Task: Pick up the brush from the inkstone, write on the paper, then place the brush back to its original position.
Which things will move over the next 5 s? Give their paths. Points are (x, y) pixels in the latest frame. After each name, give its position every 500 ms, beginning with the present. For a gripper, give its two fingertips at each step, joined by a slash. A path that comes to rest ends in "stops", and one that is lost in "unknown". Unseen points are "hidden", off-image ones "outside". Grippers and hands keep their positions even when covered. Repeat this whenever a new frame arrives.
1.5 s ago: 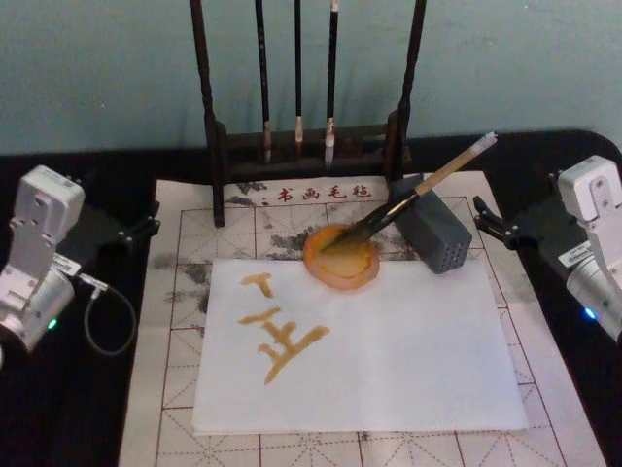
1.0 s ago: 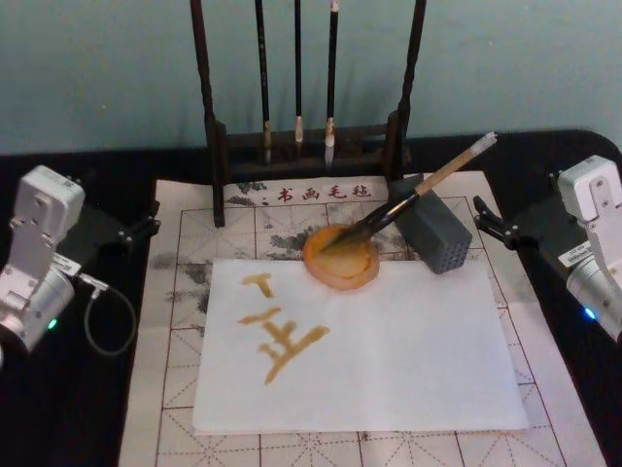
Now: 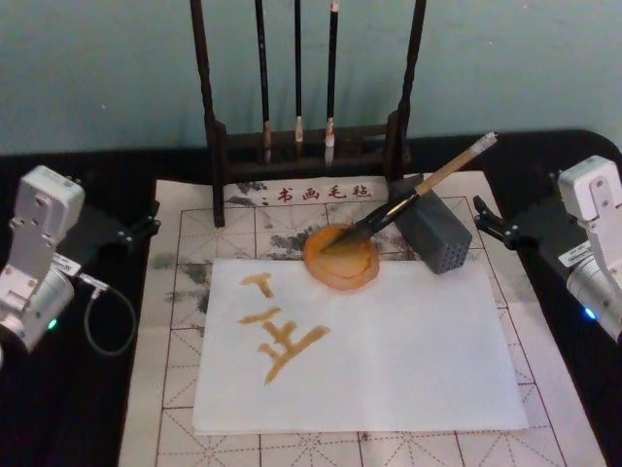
robot's right gripper: (479, 198)/(535, 166) (479, 198)/(535, 167) (480, 196)/(536, 166) (471, 192)/(524, 177) (461, 174)/(505, 181) (456, 163)/(491, 183) (443, 159)/(473, 187) (429, 151)/(457, 180) (427, 146)/(455, 176) (428, 145)/(456, 175) (431, 149)/(452, 171)

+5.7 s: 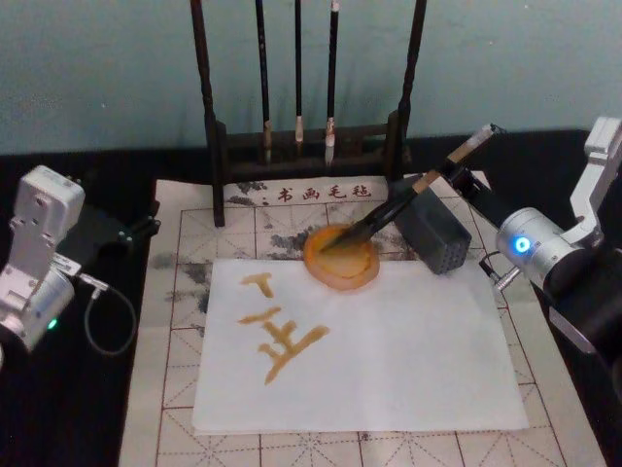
large calligraphy brush with wooden handle: (406, 194) (406, 191) (403, 180) (404, 178) (411, 175) (421, 170) (426, 159) (402, 158) (360, 169) (333, 189) (323, 203)
robot's right gripper: (440, 158)/(445, 164) (440, 159)/(445, 164) (436, 142)/(442, 147) (429, 136)/(436, 138) (435, 132)/(444, 134) (444, 130)/(453, 131) (453, 118)/(462, 119) (423, 116)/(431, 116) (374, 126)/(382, 123) (342, 150)/(350, 146) (333, 166)/(342, 161)

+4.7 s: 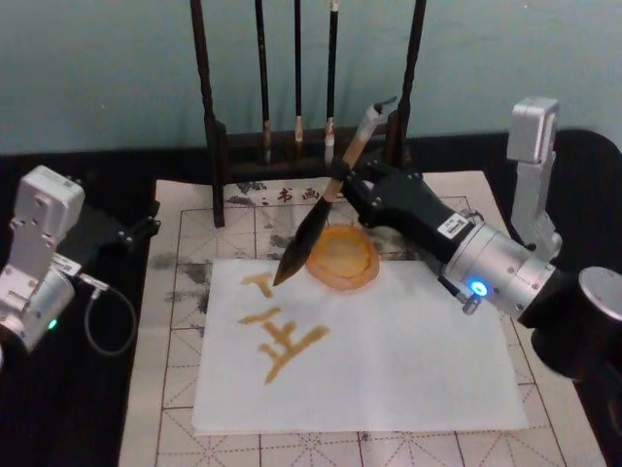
large calligraphy brush with wooden handle: (327, 198) (321, 205) (312, 204) (308, 207) (306, 210) (304, 212) (309, 210) (314, 208) (325, 197) (352, 174) (394, 160)
robot's right gripper: (338, 159)/(346, 155) (329, 168)/(338, 163) (319, 168)/(328, 163) (315, 171)/(324, 165) (311, 174)/(320, 168) (309, 177)/(318, 171) (313, 175)/(322, 169) (319, 173)/(328, 168) (325, 167)/(334, 161) (364, 132)/(373, 128) (419, 115)/(426, 116)

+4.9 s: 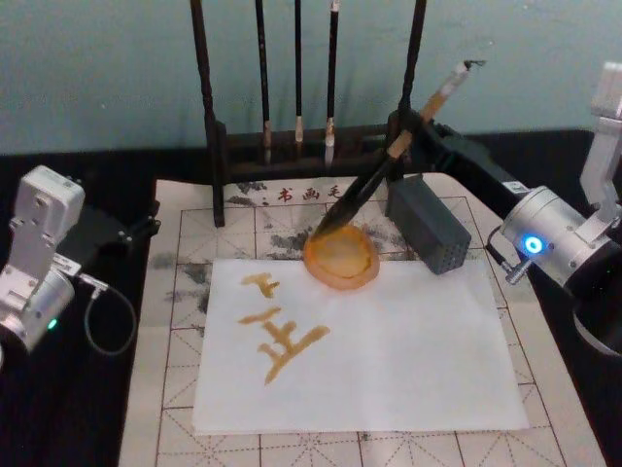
large calligraphy brush with wooden handle: (390, 158) (411, 170) (407, 181) (407, 186) (407, 191) (407, 196) stops
robot's right gripper: (413, 114)/(420, 115) (439, 128)/(445, 132) (438, 143)/(444, 148) (438, 149)/(443, 156) (441, 155)/(446, 162) (441, 162)/(446, 169) (442, 166)/(446, 173) (442, 168)/(447, 175) (441, 165)/(448, 176) (434, 155)/(452, 183) (432, 151)/(455, 187)

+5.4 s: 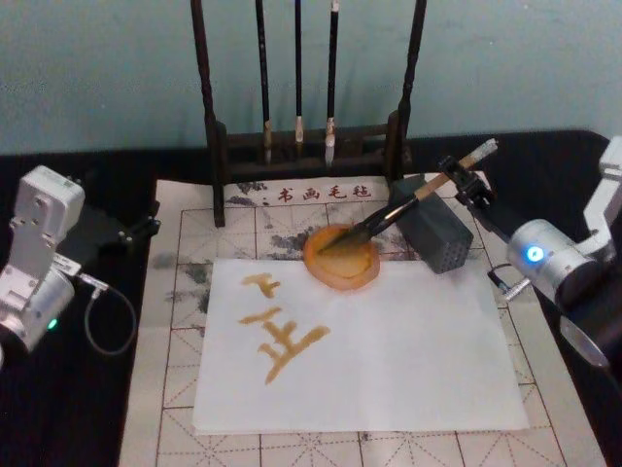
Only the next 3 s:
robot's right gripper: (439, 156)/(463, 191) (458, 180)/(489, 205) (431, 212)/(483, 205) (414, 237)/(471, 212) stops

